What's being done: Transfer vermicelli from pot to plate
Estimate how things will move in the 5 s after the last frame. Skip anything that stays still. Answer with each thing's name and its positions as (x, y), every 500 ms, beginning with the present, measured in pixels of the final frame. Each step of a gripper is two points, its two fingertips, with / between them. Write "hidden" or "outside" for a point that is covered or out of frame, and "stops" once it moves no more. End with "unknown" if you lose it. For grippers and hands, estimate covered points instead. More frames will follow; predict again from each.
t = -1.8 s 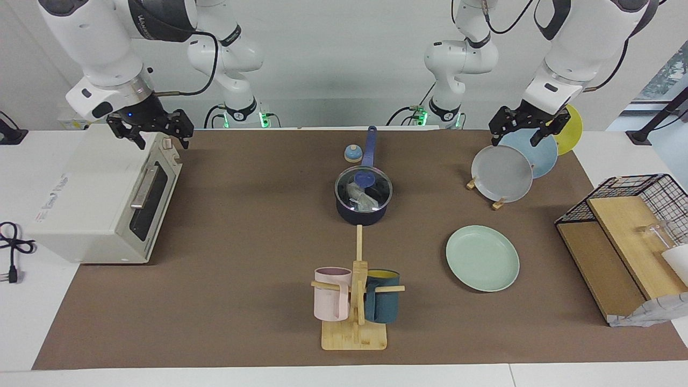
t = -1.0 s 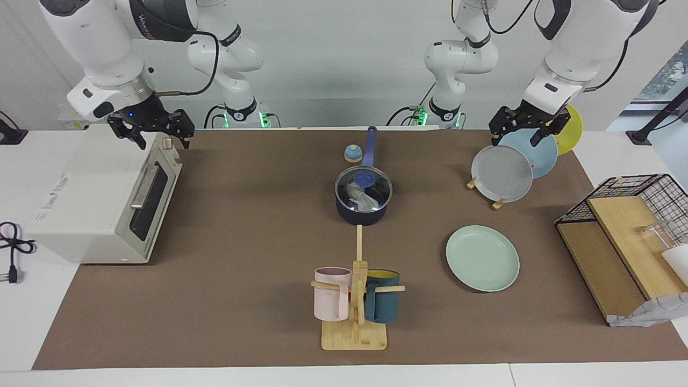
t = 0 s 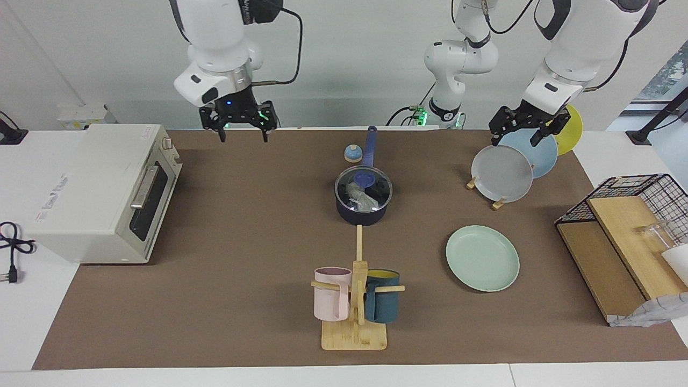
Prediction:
glass lid with blue knob: (363, 189) (363, 189) (363, 189) (363, 189) (363, 189) (363, 189) (363, 188) (364, 187) (341, 196) (297, 215) (253, 233)
robot's left gripper: (497, 143)/(533, 143) (497, 143)/(533, 143) (497, 143)/(533, 143) (497, 143)/(533, 143) (497, 143)/(533, 143) (497, 143)/(533, 143) (497, 143)/(533, 143) (497, 143)/(533, 143) (497, 144)/(532, 143) (471, 145)/(507, 145) (391, 161)/(423, 162)
robot's right gripper: (228, 140)/(266, 140) (327, 158)/(363, 160) (357, 177)/(389, 180) (356, 182)/(386, 186) (351, 182)/(380, 186) (353, 181)/(378, 184) (354, 182)/(374, 184) (356, 181)/(377, 183) (332, 183)/(355, 182) (280, 210)/(303, 207) (235, 227)/(259, 223)

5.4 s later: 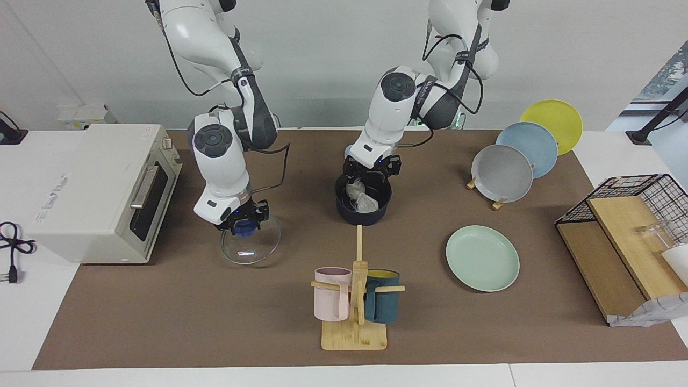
white vermicelli bundle: (362, 199) (362, 199) (363, 200) (363, 200) (365, 200) (374, 195) (409, 192) (471, 214) (486, 241) (485, 257) (485, 263)
robot's left gripper: (352, 184)/(382, 182) (350, 191)/(378, 190) (346, 198)/(373, 196) (353, 199)/(366, 199) (357, 200)/(364, 200) (368, 185)/(375, 185) (402, 180)/(409, 180) (477, 205)/(485, 205) (484, 232)/(491, 232) (481, 246)/(488, 246) (482, 253)/(489, 254)
robot's right gripper: (235, 233)/(257, 228) (226, 235)/(248, 230) (226, 237)/(247, 232) (224, 237)/(248, 231) (219, 235)/(251, 228) (204, 208)/(240, 202) (170, 168)/(209, 165) (160, 155)/(199, 154) (142, 147)/(181, 147) stops

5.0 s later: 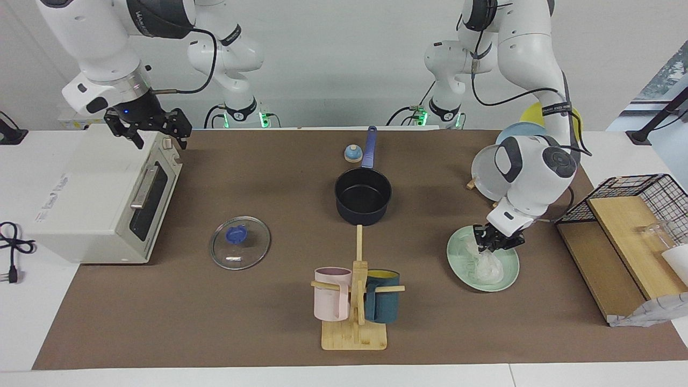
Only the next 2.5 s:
robot's left gripper: (482, 253)/(489, 254) (488, 224)/(518, 229) (499, 174)/(534, 175) (498, 148)/(533, 148) (503, 139)/(539, 137) (512, 140)/(547, 138)

